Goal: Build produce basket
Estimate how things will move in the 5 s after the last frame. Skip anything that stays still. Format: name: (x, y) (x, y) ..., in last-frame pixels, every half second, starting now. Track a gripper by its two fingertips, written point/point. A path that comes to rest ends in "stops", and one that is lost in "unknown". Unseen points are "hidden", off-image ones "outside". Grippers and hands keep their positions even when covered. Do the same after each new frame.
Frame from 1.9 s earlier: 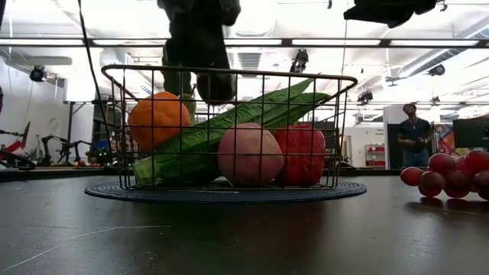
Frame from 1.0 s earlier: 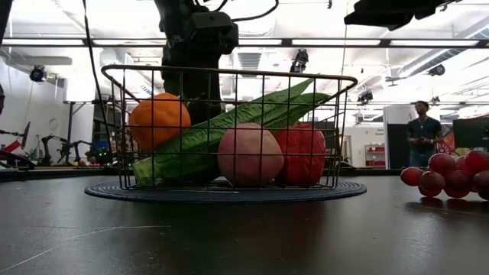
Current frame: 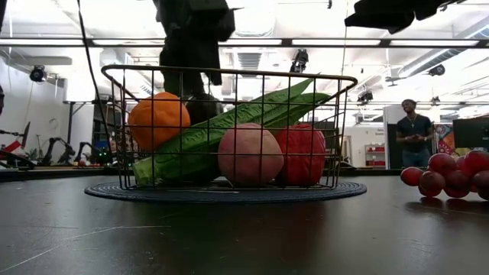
bunch of red grapes: (460, 175) (460, 175) (460, 175) (462, 175) (462, 158) (457, 111) (426, 7) (274, 6) (280, 48) (272, 51) (264, 80)
right gripper: (345, 23)/(346, 19) outside outside (484, 180)/(480, 171) (483, 166)/(477, 156) (463, 120)/(460, 107) (413, 27)/(424, 11) outside (261, 47)/(267, 37) (261, 51)/(266, 44) (270, 56)/(276, 49)

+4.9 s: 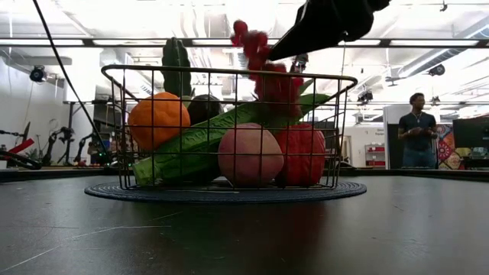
bunch of red grapes: (270, 73) (239, 108) stops
orange carrot: hidden hidden hidden hidden hidden hidden hidden (483, 135) (445, 84) (383, 22) (325, 53)
right gripper: (267, 59)/(274, 50) (278, 47)/(283, 43) (326, 55)/(326, 46) (425, 85)/(428, 81) outside outside outside outside outside (357, 27)/(366, 18) (303, 57)/(315, 50)

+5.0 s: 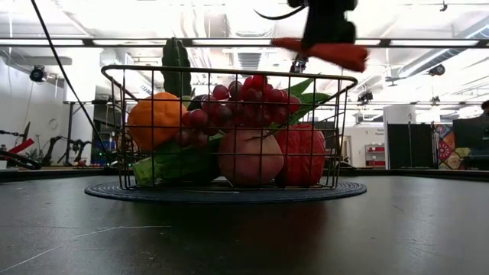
left gripper: outside outside outside outside outside (127, 3)/(125, 0) (115, 18)/(112, 15) (108, 31)/(105, 27) (109, 36)/(106, 31) (110, 42)/(107, 38) (110, 46)/(107, 41)
right gripper: (303, 57)/(315, 50) (288, 74)/(298, 68) (273, 91)/(281, 87) (272, 73)/(279, 70) (280, 45)/(283, 43) (303, 29)/(303, 25) (334, 45)/(335, 40) (365, 55)/(367, 50) (380, 44)/(382, 40) (376, 59)/(378, 54) (374, 67)/(375, 62)

